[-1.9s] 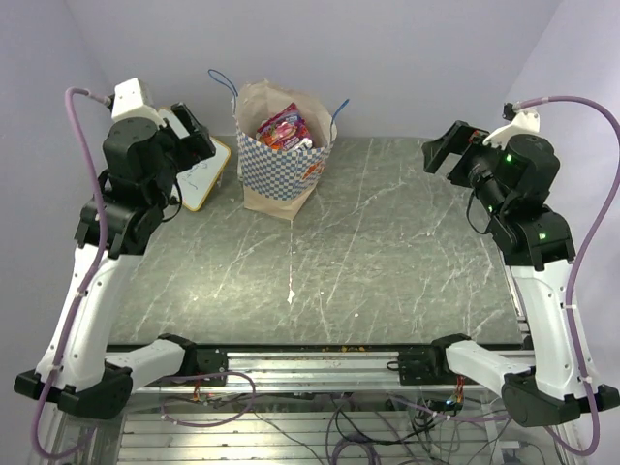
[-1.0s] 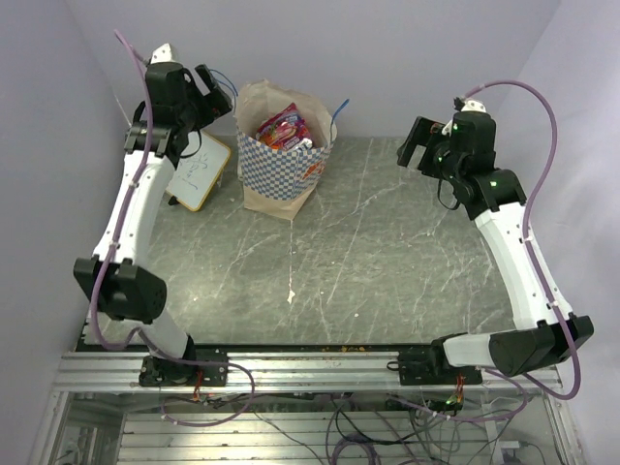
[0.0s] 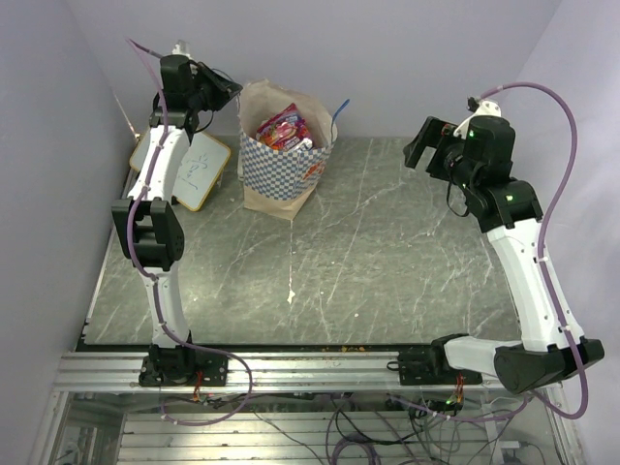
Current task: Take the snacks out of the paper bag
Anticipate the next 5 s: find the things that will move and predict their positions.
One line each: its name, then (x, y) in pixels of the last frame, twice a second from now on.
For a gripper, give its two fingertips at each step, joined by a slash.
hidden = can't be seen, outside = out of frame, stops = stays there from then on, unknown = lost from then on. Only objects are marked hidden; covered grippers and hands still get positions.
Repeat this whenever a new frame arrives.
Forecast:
blue checkered paper bag: (285, 150) (287, 150) (293, 156) (287, 168) (267, 183) (263, 194) (261, 195) (259, 197) (264, 205) (269, 220) (273, 236)
purple Fox's candy packet: (284, 130) (289, 132) (306, 135) (288, 148) (258, 170) (252, 183) (250, 184) (248, 185) (259, 193) (270, 210) (283, 230)
orange Fox's candy packet: hidden hidden (279, 147) hidden hidden (244, 215) (237, 214) (230, 211) (238, 219) (246, 230) (253, 242)
red crisp packet: (283, 130) (287, 130) (308, 135) (288, 145) (258, 168) (253, 178) (251, 180) (249, 181) (262, 190) (276, 204) (288, 220)
robot's left gripper: (241, 90)/(242, 89) (258, 102)/(258, 102) (274, 126)/(274, 126) (265, 136)/(265, 136) (250, 187)/(250, 187) (236, 215)/(236, 215) (228, 211)/(228, 211) (218, 203)/(218, 203) (210, 199)/(210, 199) (211, 201)/(211, 201) (209, 202)/(218, 196)
robot's right gripper: (406, 148)/(443, 159) (411, 153)/(448, 164) (397, 167)/(432, 177) (378, 189)/(407, 200) (343, 205)/(372, 212) (309, 158)/(336, 161) (282, 124)/(305, 127) (283, 117)/(284, 117) (301, 148)/(301, 148) (307, 200)/(308, 200) (312, 209)/(338, 208)

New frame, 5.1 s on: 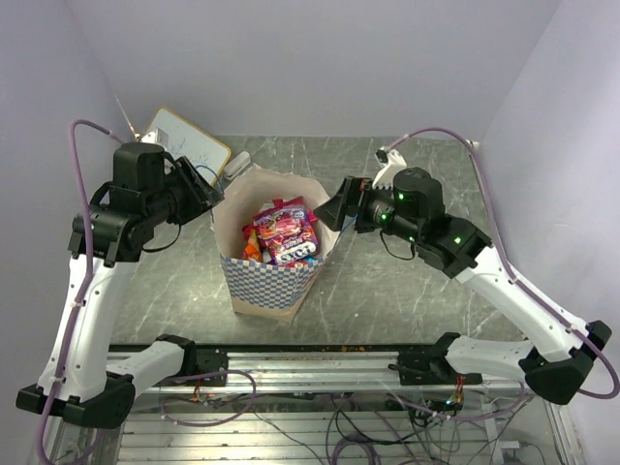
blue checkered paper bag: (274, 241) (274, 241) (274, 241) (277, 241) (265, 235) (265, 231) (263, 229) (266, 232) (269, 235) (268, 232) (266, 226)
orange Fox's candy packet: (255, 245) (255, 245) (255, 245) (258, 239) (252, 224) (248, 215) (251, 215) (248, 220) (247, 222) (244, 223) (241, 222)
robot's left gripper: (208, 204)/(223, 195) (209, 199)/(232, 185) (208, 187)/(219, 181) (205, 178)/(205, 178) (206, 147)/(206, 147) (238, 144)/(238, 144) (250, 130)/(250, 130) (248, 146)/(248, 146) (246, 147)/(246, 147) (246, 146)/(246, 146) (246, 153)/(246, 153)
robot's right gripper: (315, 211)/(345, 209) (327, 209)/(357, 208) (327, 209)/(351, 211) (328, 210)/(330, 210) (290, 215)/(291, 214) (305, 248)/(307, 247) (278, 266)/(279, 265) (277, 272)/(282, 266) (320, 259)/(344, 244) (287, 238)/(310, 222) (277, 228)/(304, 214)

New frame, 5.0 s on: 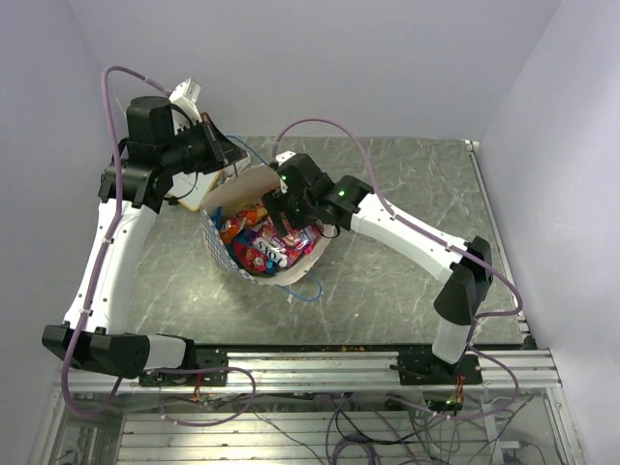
purple Fox's candy packet: (285, 243) (283, 243) (284, 245) (285, 245) (286, 246) (288, 247) (287, 246) (285, 245) (284, 244) (280, 239) (286, 188)
robot's right gripper: (276, 228)/(302, 214) (270, 240)/(293, 218) (268, 230)/(296, 206) (269, 233)/(297, 212) (261, 250)/(284, 229) (274, 236)/(300, 217) (278, 225)/(297, 213) (275, 221)/(291, 214) (277, 218)/(287, 215) (276, 213)/(278, 213) (288, 166)/(290, 165)

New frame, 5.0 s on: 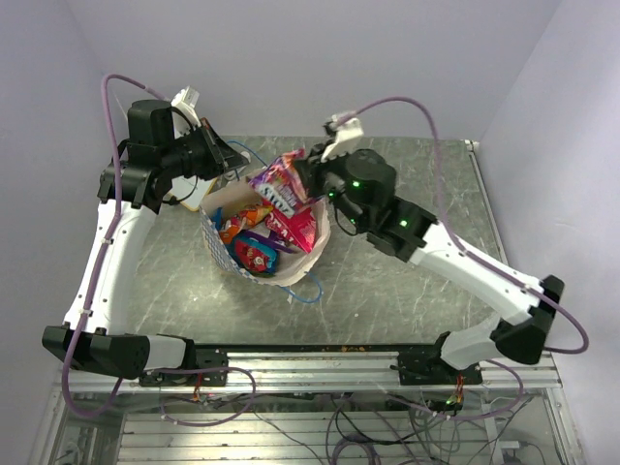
blue checkered paper bag: (266, 226) (267, 226) (268, 227) (268, 227) (268, 227) (268, 228) (269, 230) (269, 233) (270, 237) stops
purple Fox's candy packet: (287, 183) (353, 190) (414, 219) (403, 178) (402, 179) (400, 180) hidden (400, 180) stops
robot's right gripper: (295, 159)/(297, 159) (418, 149)/(420, 150) (427, 204)/(428, 205) (411, 163)/(413, 165) (421, 173)/(435, 183) (366, 156)/(384, 159) (287, 202)/(300, 186) (261, 244)/(261, 221) (255, 237)/(252, 216) (247, 234)/(245, 221) (247, 226)/(247, 224)

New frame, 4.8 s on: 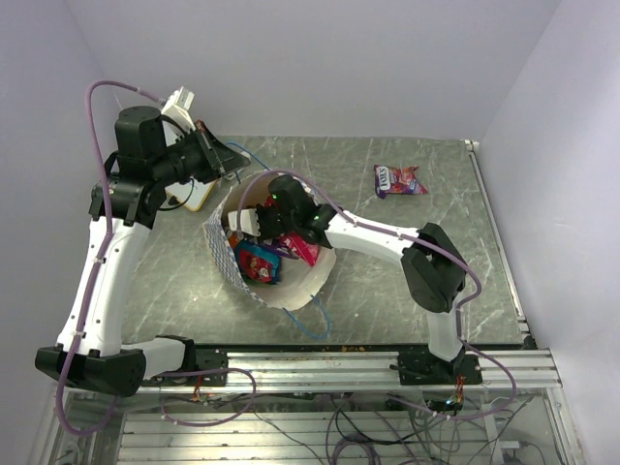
orange Fox's candy packet: (249, 227) (248, 220) (284, 201) (360, 148) (391, 173) (393, 176) (395, 178) (397, 181) stops
robot's right gripper: (246, 227)/(245, 225) (260, 211)/(260, 208) (306, 195)/(306, 192) (377, 151)/(379, 149) (401, 173)/(402, 171) (401, 168)/(402, 166) (399, 185)/(400, 183) (400, 202)/(406, 190) (407, 191)/(422, 179) (404, 207)/(419, 197) (405, 195)/(417, 186)

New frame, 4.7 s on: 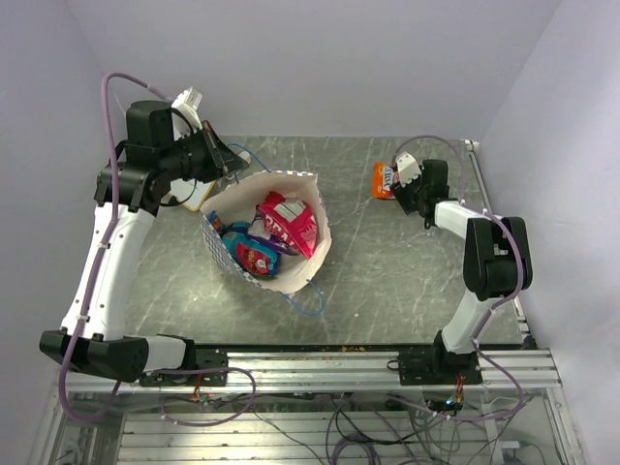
red crisp packet: (290, 223) (290, 223) (290, 223) (290, 223) (290, 224) (290, 224) (292, 222) (290, 221) (286, 218) (282, 209) (373, 177)
robot's right gripper: (404, 200)/(418, 191) (407, 195)/(418, 186) (404, 190)/(424, 181) (318, 208)/(333, 191) (266, 233)/(282, 216) (261, 227)/(280, 208) (256, 223)/(275, 205) (267, 208)/(268, 207) (265, 193)/(266, 192) (284, 164)/(285, 163) (402, 134)/(404, 133)

